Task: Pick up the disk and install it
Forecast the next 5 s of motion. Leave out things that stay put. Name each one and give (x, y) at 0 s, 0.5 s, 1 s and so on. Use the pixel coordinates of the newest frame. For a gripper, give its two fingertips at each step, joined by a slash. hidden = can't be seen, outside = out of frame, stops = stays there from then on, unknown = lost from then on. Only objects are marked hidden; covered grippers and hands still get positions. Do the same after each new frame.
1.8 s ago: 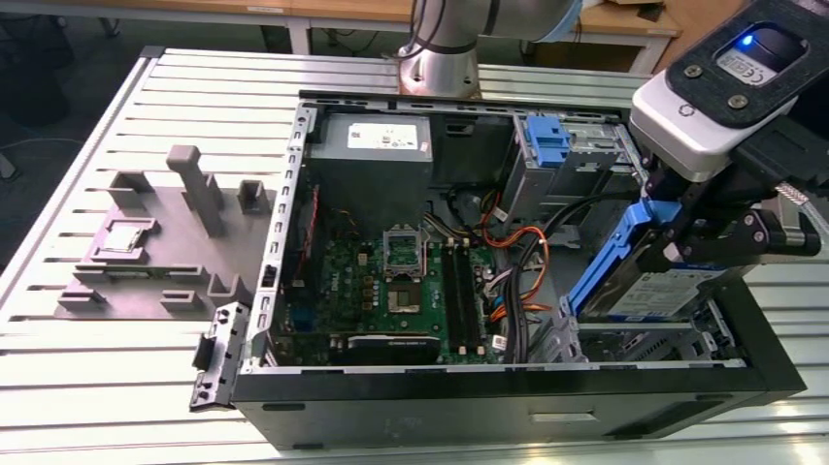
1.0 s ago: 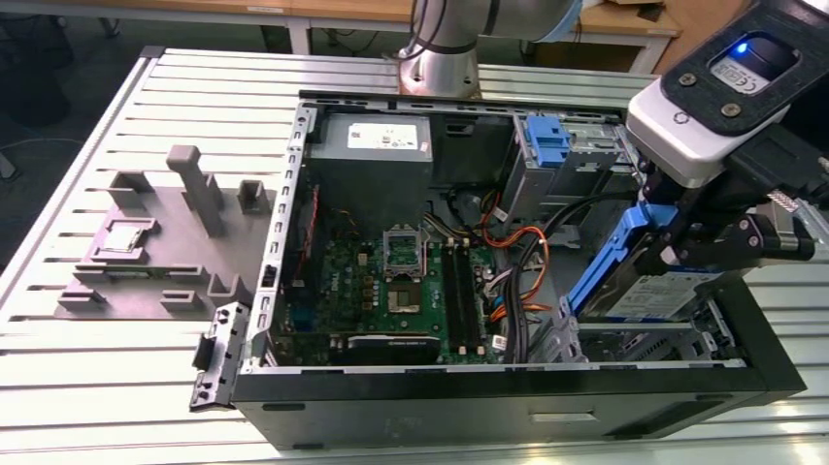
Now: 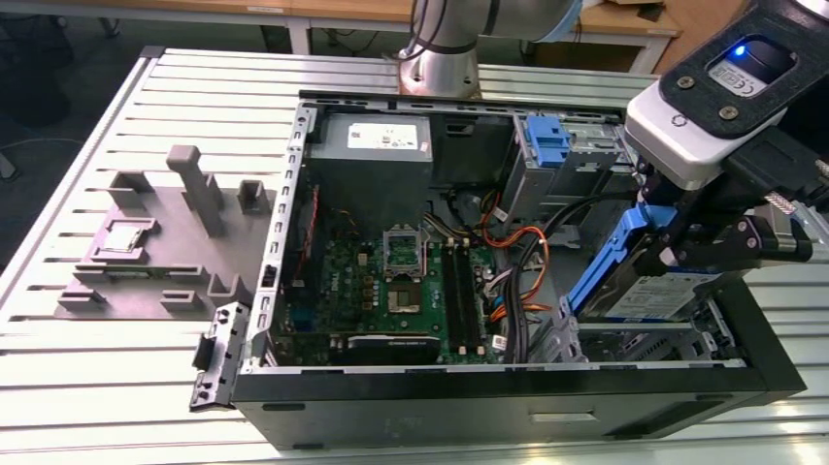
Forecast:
hard disk in blue caddy: (648, 279) (648, 279) (648, 279) (648, 279) (644, 283) (640, 287) (638, 289) (637, 291) (635, 293) (633, 294) (611, 329)
black two-finger gripper: (639, 270)/(631, 249) (639, 270)/(631, 249) (639, 270)/(631, 249) (639, 270)/(631, 249) (634, 274)/(626, 254) (629, 279)/(621, 259) (627, 282)/(620, 261) (625, 284)/(618, 263) (624, 286)/(617, 265) stops

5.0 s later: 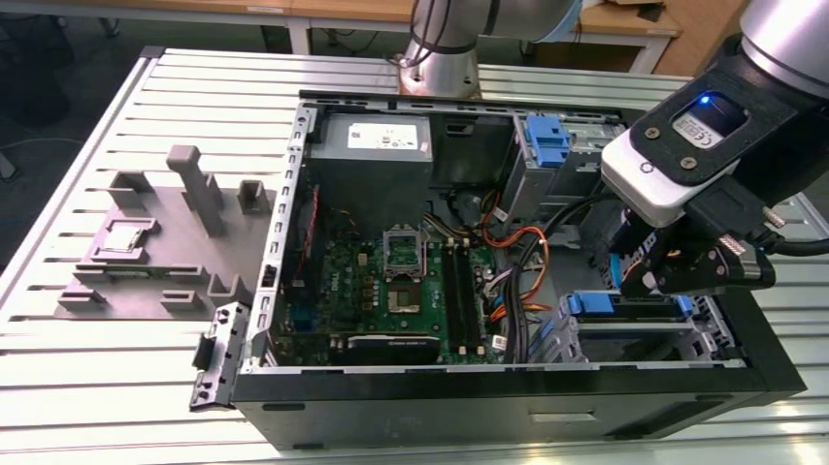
black two-finger gripper: (623, 292)/(614, 262) (623, 292)/(614, 262) (622, 290)/(614, 264) (619, 280)/(615, 270) (618, 277)/(615, 273) (618, 276)/(615, 273) (617, 277)/(614, 273) (616, 277)/(613, 274) stops

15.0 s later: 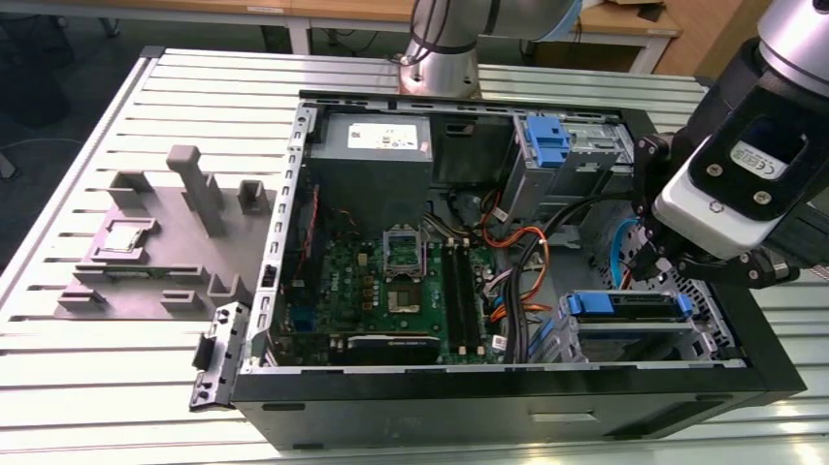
black two-finger gripper: (636, 278)/(632, 274) (637, 278)/(633, 274) (638, 278)/(634, 274) (639, 279)/(635, 275) (640, 279)/(636, 275) (640, 279)/(636, 275) (641, 279)/(637, 275) (643, 278)/(639, 274) (648, 277)/(644, 273) (654, 275)/(650, 272) (659, 274)/(656, 270)

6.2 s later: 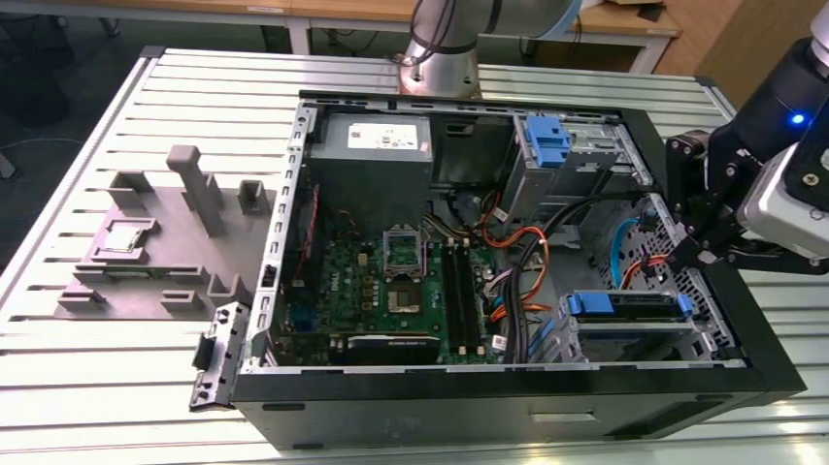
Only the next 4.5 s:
black two-finger gripper: (674, 271)/(670, 267) (679, 270)/(675, 266) (681, 266)/(677, 262) (681, 260)/(677, 256) (683, 257)/(679, 253) stops

